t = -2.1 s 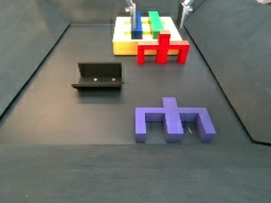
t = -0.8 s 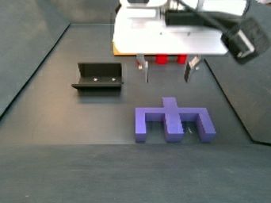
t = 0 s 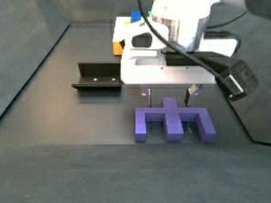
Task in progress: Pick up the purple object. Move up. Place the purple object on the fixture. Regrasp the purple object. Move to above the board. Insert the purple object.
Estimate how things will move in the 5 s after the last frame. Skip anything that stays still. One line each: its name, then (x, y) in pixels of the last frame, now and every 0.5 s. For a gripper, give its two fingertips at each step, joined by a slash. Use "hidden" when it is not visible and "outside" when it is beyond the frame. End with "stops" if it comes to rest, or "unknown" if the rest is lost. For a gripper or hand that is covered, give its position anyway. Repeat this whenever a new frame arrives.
purple three-pronged block: (173, 120) (172, 118) (175, 116) (176, 115) (181, 112) (186, 100) (156, 77) (134, 53) (124, 54) (115, 53) (106, 59)
gripper: (150, 104)/(184, 104) (159, 107)/(175, 107) (161, 105)/(176, 105) (161, 104)/(177, 103) (166, 103)/(181, 102) (168, 88)/(185, 87) (143, 66)/(159, 66) (125, 46)/(140, 46) (116, 45)/(131, 44) (107, 41)/(122, 40) (100, 37)/(114, 36)

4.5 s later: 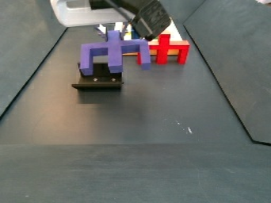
purple three-pronged block: (115, 53) (106, 59) (98, 64) (97, 68) stops
gripper: (107, 41)/(122, 40) (100, 37)/(114, 36) (90, 48)/(103, 48) (90, 53)/(103, 53) (79, 50)/(109, 51) (78, 49)/(108, 50) (75, 48)/(107, 48) (74, 46)/(106, 46) (74, 45)/(105, 45) (78, 50)/(109, 49) (75, 53)/(105, 53)

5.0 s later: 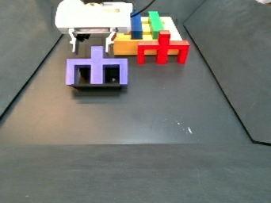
purple three-pronged block: (97, 68) (97, 68) (95, 68) (91, 67) (91, 67) (91, 67) (91, 67) hidden hidden hidden hidden
gripper: (75, 53)/(105, 53) (77, 56)/(107, 55) (77, 58)/(107, 57) (85, 58)/(99, 58) (85, 58)/(99, 58) (87, 58)/(101, 58) (80, 38)/(94, 38) outside outside outside outside

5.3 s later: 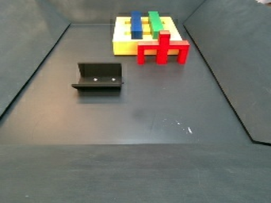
purple three-pronged block: hidden hidden hidden (145, 2) (146, 6) (147, 8) (147, 9) stops
gripper: outside outside outside outside outside outside (139, 1)/(149, 1) (140, 1)/(150, 1) (141, 0)/(151, 1) (141, 1)/(151, 1) (140, 3)/(149, 3)

